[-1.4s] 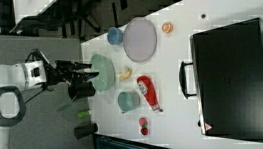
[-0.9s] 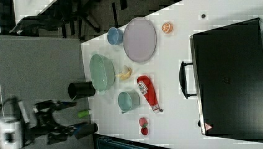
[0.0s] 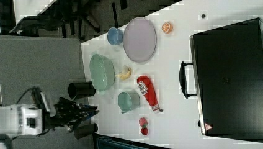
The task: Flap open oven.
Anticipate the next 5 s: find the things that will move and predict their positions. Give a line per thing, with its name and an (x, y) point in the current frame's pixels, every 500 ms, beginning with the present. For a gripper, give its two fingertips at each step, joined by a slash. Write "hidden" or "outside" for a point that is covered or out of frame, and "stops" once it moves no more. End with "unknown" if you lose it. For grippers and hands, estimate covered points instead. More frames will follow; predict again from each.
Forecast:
black two-finger gripper: (97, 107)/(99, 111) (118, 102)/(119, 105) (139, 96)/(139, 99) (161, 91)/(160, 93) (182, 86)/(181, 89) (192, 84)/(189, 87) (195, 83)/(191, 86) (192, 82)/(189, 84) (186, 82)/(183, 83) (179, 82)/(177, 83) (179, 82)/(177, 83)

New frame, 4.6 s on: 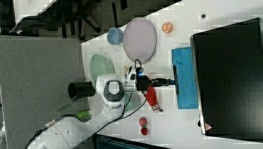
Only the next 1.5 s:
black two-finger gripper: (178, 82)/(176, 83) (179, 82)/(177, 83) (167, 77)/(165, 77) (145, 69)/(143, 67)

